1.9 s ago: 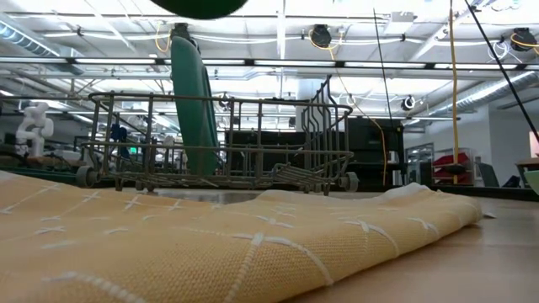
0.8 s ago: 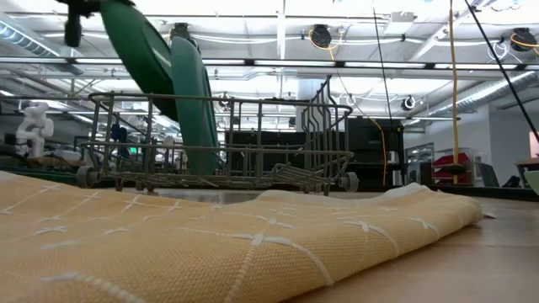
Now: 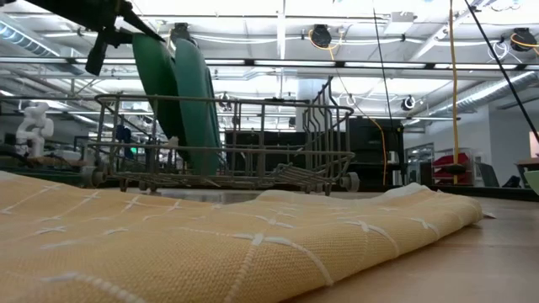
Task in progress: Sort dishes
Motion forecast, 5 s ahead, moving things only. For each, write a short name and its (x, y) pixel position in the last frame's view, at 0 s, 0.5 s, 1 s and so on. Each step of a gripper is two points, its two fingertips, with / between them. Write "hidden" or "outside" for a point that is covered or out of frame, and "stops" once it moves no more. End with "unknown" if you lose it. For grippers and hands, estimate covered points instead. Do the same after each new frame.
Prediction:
dark green plate: (165, 98) (171, 102) (176, 104) (180, 107) (180, 108) (169, 96) (181, 106) (189, 110) stops
teal plate: (198, 108) (211, 110) stops
grey wire dish rack: (221, 142) (238, 144) stops
robot's left gripper: (165, 48)/(166, 46) (167, 47)/(168, 45) (171, 42)/(172, 40) (175, 54)/(177, 49) (172, 55)/(179, 40) (165, 46)/(172, 30) (171, 57)/(180, 44) (186, 57)/(195, 40) (186, 65)/(200, 42) stops

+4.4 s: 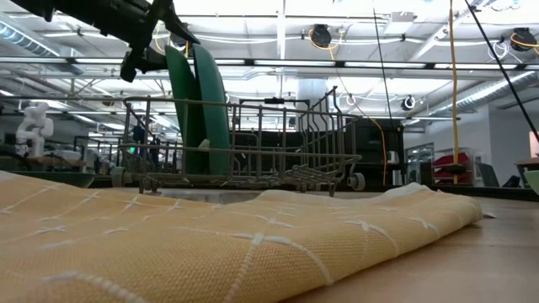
dark green plate: (189, 110) (188, 110) (190, 109) (193, 107) (192, 108) (192, 110) (186, 110) (178, 111) (173, 111) (182, 112) (190, 113)
teal plate: (212, 110) (212, 110) (212, 110) (212, 110) (212, 110) (212, 110) (207, 112) (199, 114) (194, 116) (202, 115) (208, 114)
robot's left gripper: (186, 65)/(200, 43) (186, 66)/(200, 44) (184, 64)/(198, 43) (187, 41)/(197, 15) (190, 53)/(202, 30) (187, 66)/(201, 46) (176, 64)/(188, 44) (157, 74)/(171, 57) (156, 71)/(168, 55) (177, 73)/(192, 58) (201, 68)/(214, 52)
robot's right gripper: outside outside outside outside outside outside outside/(219, 3) (213, 1)/(221, 4) (213, 1)/(221, 4) outside/(219, 2) outside

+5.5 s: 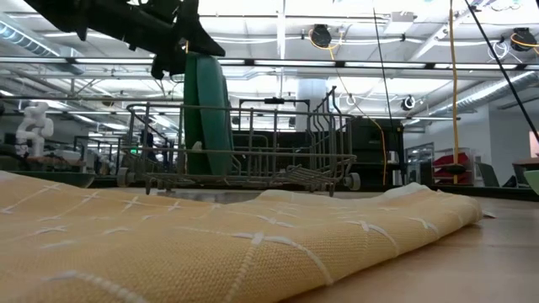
dark green plate: (198, 114) (201, 114) (204, 114) (206, 114) (205, 114) (203, 114) (197, 115) (189, 117) (186, 117) (185, 119) (190, 118)
teal plate: (215, 114) (216, 114) (218, 114) (220, 114) (220, 114) (220, 114) (214, 116) (207, 118) (205, 119) (204, 121) (209, 120)
robot's left gripper: (212, 70)/(225, 57) (209, 81)/(221, 73) (213, 81)/(222, 72) (218, 78)/(223, 66) (219, 76)/(223, 63) (214, 78)/(219, 66) (194, 81)/(195, 74) (177, 103)/(173, 102) (173, 101)/(165, 103) (154, 82)/(146, 80) (150, 76)/(144, 73)
robot's right gripper: outside outside (204, 12)/(212, 15) (193, 20)/(202, 23) (206, 44)/(215, 45) (209, 49)/(218, 50) (212, 55)/(221, 55) (211, 53)/(220, 53) (207, 50)/(215, 50) (218, 37)/(225, 38) (249, 52)/(253, 54)

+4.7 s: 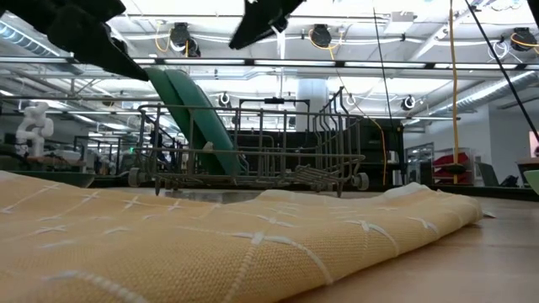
dark green plate: (184, 120) (194, 116) (204, 113) (211, 113) (219, 114) (221, 114) (221, 114) (226, 115) (231, 117) stops
teal plate: (204, 122) (212, 118) (220, 115) (227, 114) (234, 114) (236, 114) (237, 114) (241, 115) (245, 116) stops
grey wire dish rack: (248, 146) (248, 146) (250, 146) (257, 146) (265, 146) (266, 146) (267, 146) (272, 146) (277, 147) stops
robot's left gripper: (150, 79)/(143, 77) (161, 63)/(157, 56) (194, 63)/(192, 56) (220, 74)/(217, 66) (226, 78)/(223, 70) (226, 78)/(222, 70) (227, 77)/(223, 69) (228, 76)/(224, 69) (209, 76)/(206, 67) (197, 76)/(194, 66) (193, 81)/(189, 71)
robot's right gripper: (230, 45)/(235, 46) (252, 42)/(256, 44) (252, 33)/(255, 35) (250, 30)/(253, 32) (220, 23)/(229, 23) (213, 38)/(224, 39) (211, 39)/(223, 42) (217, 59)/(229, 59) (225, 63)/(238, 62) (221, 57)/(234, 57) (214, 51)/(227, 51)

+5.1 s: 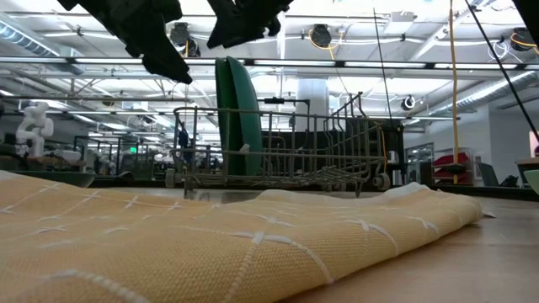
light green plate: (534, 181) (534, 181) (534, 181) (534, 181) (530, 175) (509, 147) (488, 119) (442, 80) (304, 12) (224, 8) (207, 8)
robot's left gripper: (191, 82)/(188, 72) (184, 84)/(180, 74) (180, 83)/(176, 73) (182, 81)/(177, 71) (185, 78)/(181, 66) (188, 74)/(185, 62) (187, 75)/(185, 62) (201, 41)/(194, 22) outside outside outside
robot's right gripper: (210, 46)/(224, 46) (222, 2)/(234, 4) (307, 23)/(307, 31) outside/(411, 10) outside outside outside outside outside outside outside

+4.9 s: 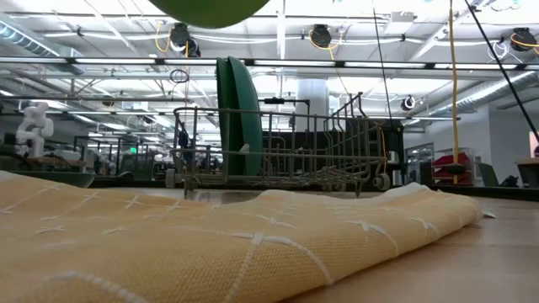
light green plate: (209, 8) (198, 10) (187, 13) (172, 17) (155, 35) (173, 85) (186, 100) (191, 114) (198, 114) stops
robot's left gripper: outside outside outside outside outside (163, 41)/(164, 39) (176, 47)/(177, 44) (182, 65)/(183, 63) (192, 64)/(196, 54) (198, 49)/(203, 31) (197, 52)/(203, 35)

